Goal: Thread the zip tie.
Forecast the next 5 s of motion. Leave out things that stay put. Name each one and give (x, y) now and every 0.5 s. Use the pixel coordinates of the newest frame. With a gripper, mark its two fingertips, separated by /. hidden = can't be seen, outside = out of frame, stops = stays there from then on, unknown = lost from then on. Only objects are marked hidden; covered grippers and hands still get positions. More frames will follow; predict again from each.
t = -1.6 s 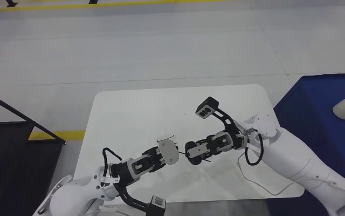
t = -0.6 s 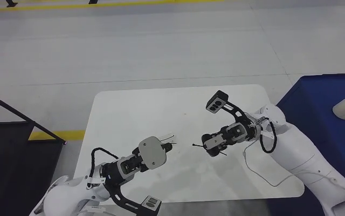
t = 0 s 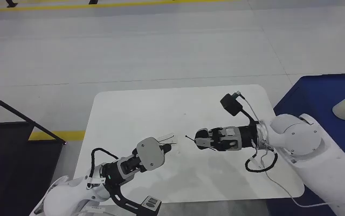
black zip tie: (201, 144) (210, 156) (216, 165) (215, 171) (214, 177) (215, 163) (229, 129) (238, 115) stops
robot's left gripper: (160, 149)/(170, 147) (160, 149)/(170, 147) (160, 149)/(170, 147) (160, 149)/(170, 147) (160, 149)/(170, 147) (160, 149)/(170, 147) (160, 149)/(170, 147) (160, 149)/(170, 147) (180, 153)/(181, 150) (181, 100)/(194, 127) (186, 110)/(187, 149)
robot's right gripper: (194, 142)/(194, 142) (195, 149)/(195, 149) (210, 177)/(210, 176) (211, 182)/(211, 181) (207, 182)/(207, 181) (211, 171)/(210, 170) (231, 112)/(231, 112) (228, 114)/(227, 114) (233, 112)/(233, 112) stops

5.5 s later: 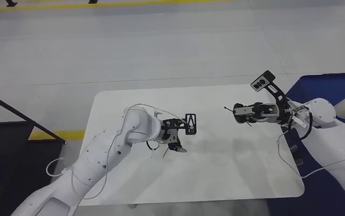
robot's left gripper: (185, 120)/(186, 154) (177, 123)/(182, 153) (174, 137)/(174, 140) (173, 137)/(174, 140) (172, 136)/(173, 140) (169, 136)/(171, 139) (171, 134)/(172, 138) (169, 137)/(171, 142) (169, 137)/(170, 141) (170, 140)/(170, 141) (171, 135)/(171, 135)

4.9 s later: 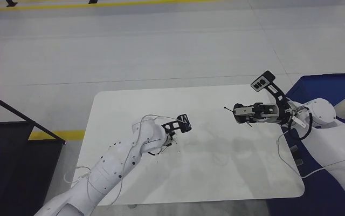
black zip tie: (239, 116) (239, 116) (243, 124) (238, 129) (234, 136) (230, 145) (229, 146) (229, 145) (230, 145) (229, 145) (226, 144)
black zip tie: (164, 137) (163, 134) (161, 119) (170, 120) (181, 123) (192, 128) (198, 132) (203, 136) stops
robot's left gripper: (172, 136)/(172, 137) (173, 135)/(173, 135) (166, 116)/(166, 116) (177, 118)/(177, 118) (190, 125)/(190, 125) (199, 129)/(198, 129) (206, 133)/(205, 133) (207, 135)/(206, 134) stops
robot's right gripper: (233, 112)/(233, 112) (233, 113)/(232, 113) (236, 121)/(235, 122) (231, 127)/(231, 127) (224, 139)/(224, 140) (221, 145)/(221, 145) (223, 145)/(223, 145) (221, 144)/(221, 144) (222, 144)/(222, 144) (221, 144)/(221, 144) (219, 142)/(219, 143)

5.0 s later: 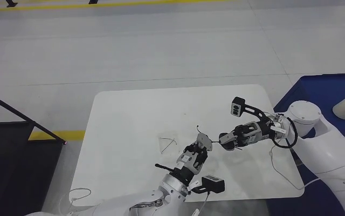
black zip tie: (226, 144) (226, 144) (225, 143) (222, 148) (223, 147) (222, 147) (224, 141) (226, 134) (227, 130) (228, 126) (227, 123)
black zip tie: (204, 136) (203, 140) (202, 140) (201, 141) (205, 147) (205, 145) (206, 134) (206, 122) (210, 115) (215, 107) (216, 102)
robot's left gripper: (208, 135)/(207, 135) (206, 139)/(206, 139) (206, 139)/(206, 139) (204, 141)/(204, 141) (209, 148)/(209, 148) (210, 145)/(210, 145) (213, 145)/(205, 145) (205, 136)/(192, 137) (207, 137)/(185, 140) (193, 128)/(205, 171) (168, 108)/(202, 144)
robot's right gripper: (219, 142)/(219, 143) (218, 142)/(218, 142) (217, 142)/(217, 142) (214, 147)/(214, 147) (215, 146)/(215, 146) (213, 146)/(214, 146) (213, 145)/(213, 145) (218, 132)/(218, 132) (220, 130)/(220, 130) (226, 123)/(226, 124) (219, 119)/(219, 120)

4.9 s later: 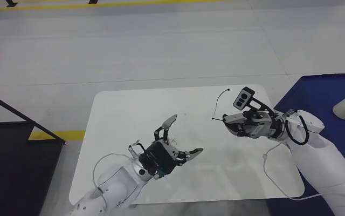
black zip tie: (229, 123) (221, 123) (217, 125) (215, 126) (215, 126) (215, 126) (216, 124) (218, 121) (218, 122) (216, 125) (215, 125)
black zip tie: (218, 102) (209, 102) (204, 105) (202, 107) (202, 107) (202, 107) (204, 107) (206, 104) (206, 102) (204, 105) (202, 104)
robot's left gripper: (174, 112)/(204, 151) (170, 110)/(204, 146) (183, 107)/(204, 125) (188, 113)/(200, 124) (191, 117)/(200, 125) (195, 118)/(201, 123) (200, 120)/(200, 121) (200, 122)/(200, 122) (192, 116)/(206, 129) (196, 118)/(199, 122) (198, 121)/(198, 121)
robot's right gripper: (223, 120)/(223, 121) (215, 119)/(215, 120) (207, 124)/(207, 124) (207, 124)/(207, 124) (207, 124)/(207, 124) (207, 124)/(207, 124) (207, 124)/(207, 124) (216, 114)/(215, 114) (211, 120)/(211, 121) (209, 122)/(209, 123) (208, 123)/(208, 123)

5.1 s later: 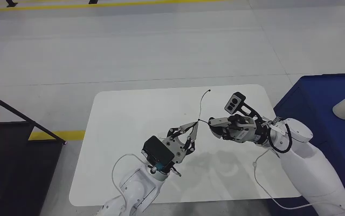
black zip tie: (215, 125) (216, 122) (217, 119) (220, 116) (230, 109) (237, 108) (231, 109) (222, 110) (220, 109) (229, 104) (239, 106)
black zip tie: (201, 104) (202, 106) (202, 108) (204, 110) (209, 116) (211, 119) (207, 115) (201, 110) (201, 112) (206, 116) (213, 123)
robot's left gripper: (198, 121)/(198, 121) (195, 118)/(198, 122) (197, 120)/(197, 121) (199, 123)/(199, 124) (199, 125)/(199, 125) (199, 125)/(199, 125) (199, 125)/(199, 126) (195, 124)/(196, 124) (198, 128)/(198, 128) (198, 128)/(199, 128) (200, 130)/(200, 131)
robot's right gripper: (208, 123)/(208, 123) (207, 123)/(207, 123) (206, 123)/(206, 123) (213, 113)/(213, 114) (225, 106)/(225, 106) (235, 103)/(235, 104) (224, 114)/(224, 114) (228, 108)/(220, 119) (225, 110)/(220, 115) (235, 105)/(235, 106) (249, 96)/(248, 97)

